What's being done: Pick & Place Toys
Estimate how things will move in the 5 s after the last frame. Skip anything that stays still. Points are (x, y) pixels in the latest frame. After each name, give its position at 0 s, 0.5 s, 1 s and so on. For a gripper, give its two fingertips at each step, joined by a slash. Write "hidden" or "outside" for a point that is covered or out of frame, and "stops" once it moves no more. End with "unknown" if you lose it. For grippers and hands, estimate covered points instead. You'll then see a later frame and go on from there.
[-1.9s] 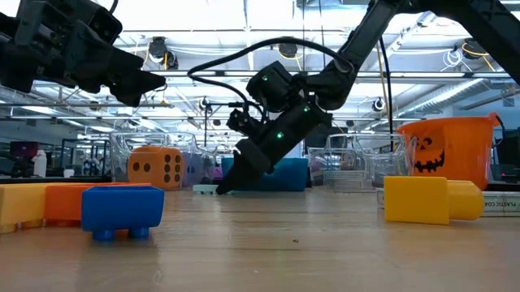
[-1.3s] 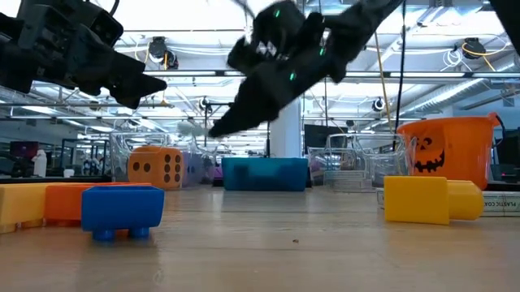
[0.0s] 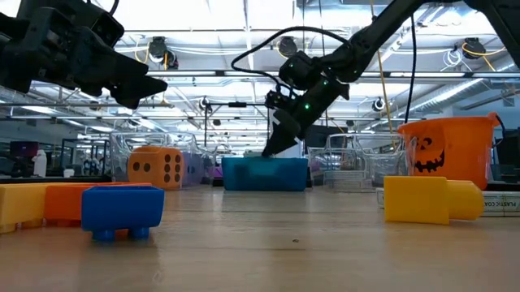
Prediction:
small pale green block: (254, 155) (258, 169) stops
white playing card box: (451, 203) (451, 203) (451, 203) (451, 203) (451, 203) (451, 203) (451, 203) (454, 203) (441, 197) (398, 182) (344, 131)
robot's left gripper: (166, 84)/(146, 68) (166, 84)/(146, 69) (166, 85)/(146, 69) (163, 91)/(144, 73) (151, 82)/(123, 59) (151, 69)/(121, 45) (152, 66)/(121, 45) (152, 67)/(121, 45) (152, 67)/(123, 45) (156, 70)/(130, 49) (156, 71)/(130, 49)
robot's right gripper: (264, 153)/(267, 154) (265, 155)/(269, 156) (256, 130)/(261, 133) (280, 138)/(277, 140) (356, 137)/(339, 144) (408, 154)/(391, 160) (449, 172)/(412, 175) (475, 211)/(429, 204) (470, 220)/(431, 209) (415, 199)/(390, 193) (356, 146)/(341, 142)

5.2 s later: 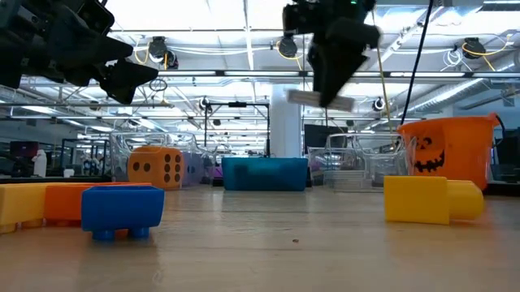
white playing card box: (320, 101) (331, 90) (338, 120) (342, 147) (344, 164) stops
robot's left gripper: (156, 71)/(130, 49) (155, 72)/(128, 49) (155, 72)/(129, 50) (155, 71)/(128, 50) (155, 71)/(128, 50) (155, 72)/(128, 50) (155, 73)/(128, 52) (155, 73)/(128, 52) (155, 71)/(128, 50) (139, 64)/(102, 33) (136, 68)/(103, 37)
robot's right gripper: (328, 110)/(320, 106) (333, 94)/(340, 92) (337, 123)/(349, 122) (341, 161)/(353, 161) (339, 165)/(352, 164) (339, 165)/(352, 164) (343, 149)/(356, 149) (317, 73)/(330, 96) outside/(275, 12) (325, 29)/(310, 67) (367, 148)/(347, 161)

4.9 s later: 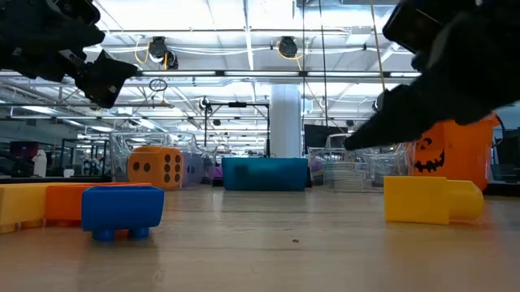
large yellow single-stud block: (432, 200) (432, 200) (421, 198) (398, 178) (359, 131) (301, 102) (273, 102) (272, 142) (272, 153) stops
robot's left gripper: (135, 67)/(100, 35) (139, 68)/(107, 40) (144, 70)/(116, 46) (145, 71)/(117, 46) (145, 71)/(117, 47) (148, 73)/(123, 50) (150, 73)/(127, 53) (154, 77)/(133, 58) (153, 81)/(132, 62) stops
robot's right gripper: (360, 127)/(342, 146) (402, 210)/(379, 203) (410, 228)/(395, 216) (397, 219)/(389, 212) (349, 135)/(346, 138) (282, 99)/(285, 104) (266, 98)/(270, 102) (262, 144)/(267, 145) (266, 162)/(272, 162) (264, 148)/(273, 148) (256, 71)/(261, 82)

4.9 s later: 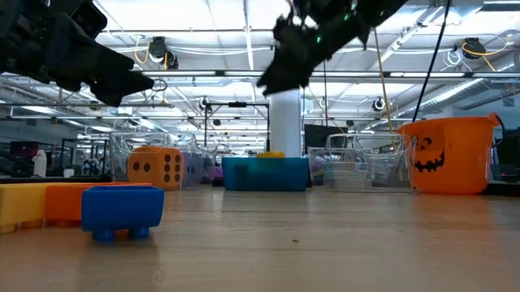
long yellow brick: (29, 206) (29, 206) (29, 206) (29, 206) (44, 204) (97, 196) (107, 195) (107, 195) (107, 195) (110, 195) (114, 195)
large blue block: hidden hidden hidden hidden (2, 202) (32, 196) (37, 194) (34, 193) (34, 193) (35, 193) (39, 192)
robot's left gripper: (153, 81)/(132, 62) (134, 73)/(99, 46) outside outside outside (41, 183)/outside (63, 145)/(9, 152) (69, 155)/(22, 161) (68, 159)/(20, 164) (51, 178)/outside (56, 179)/(18, 186)
robot's right gripper: (257, 87)/(264, 95) (272, 86)/(266, 93) (302, 81)/(293, 94) (322, 68)/(307, 95) (336, 59)/(322, 90) (340, 56)/(324, 88) (345, 71)/(328, 98) (345, 72)/(328, 99) (346, 77)/(329, 103) stops

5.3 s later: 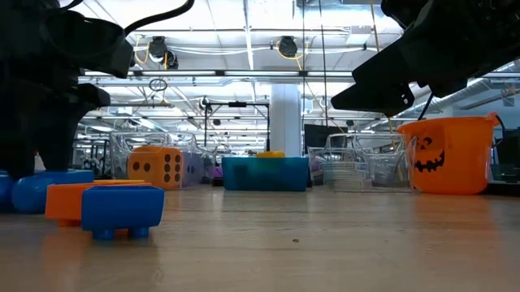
long yellow brick: (116, 195) (116, 195) (113, 195) (163, 191) (212, 187) (232, 186) (232, 186) (232, 155) (231, 117) (241, 126) (249, 136)
large blue block: (42, 191) (42, 191) (64, 133) (99, 155) (133, 177) (147, 186) stops
long orange brick: (98, 204) (98, 204) (98, 204) (108, 204) (118, 204) stops
robot's left gripper: (56, 180)/(28, 184) (56, 180)/(27, 184) (80, 129)/(56, 128) (185, 82)/(184, 81) (200, 96)/(198, 94) (238, 128)/(234, 128) (235, 176)/(224, 184) (229, 187)/(223, 190) (230, 122)/(227, 124) (242, 119)/(242, 121) (250, 140)/(251, 143)
robot's right gripper: (347, 78)/(330, 104) (347, 78)/(330, 104) (346, 77)/(330, 104) (348, 69)/(330, 99) (356, 95)/(338, 119) (338, 125)/(326, 131) (339, 150)/(330, 151) (337, 153)/(325, 156) (333, 149)/(323, 154) (323, 141)/(316, 147) (321, 140)/(315, 146)

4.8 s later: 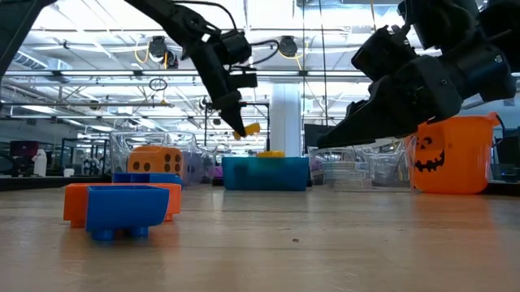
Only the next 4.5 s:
large blue block: (147, 186) (147, 186) (147, 186) (147, 186) (147, 186) (147, 186) (147, 186) (147, 186) (149, 185) (159, 181)
robot's left gripper: (244, 133)/(245, 134) (249, 142)/(251, 144) (246, 141)/(249, 145) (241, 88)/(243, 90) (212, 56)/(206, 50) (169, 121)/(156, 122) (172, 142)/(151, 144) (168, 171)/(141, 178) (163, 182)/(136, 190) (161, 187)/(145, 193)
robot's right gripper: (322, 140)/(315, 146) (321, 140)/(315, 146) (324, 146)/(317, 151) (324, 146)/(317, 151) (324, 146)/(318, 152) (325, 147)/(316, 148) (321, 148)/(314, 149) (323, 150)/(316, 153) stops

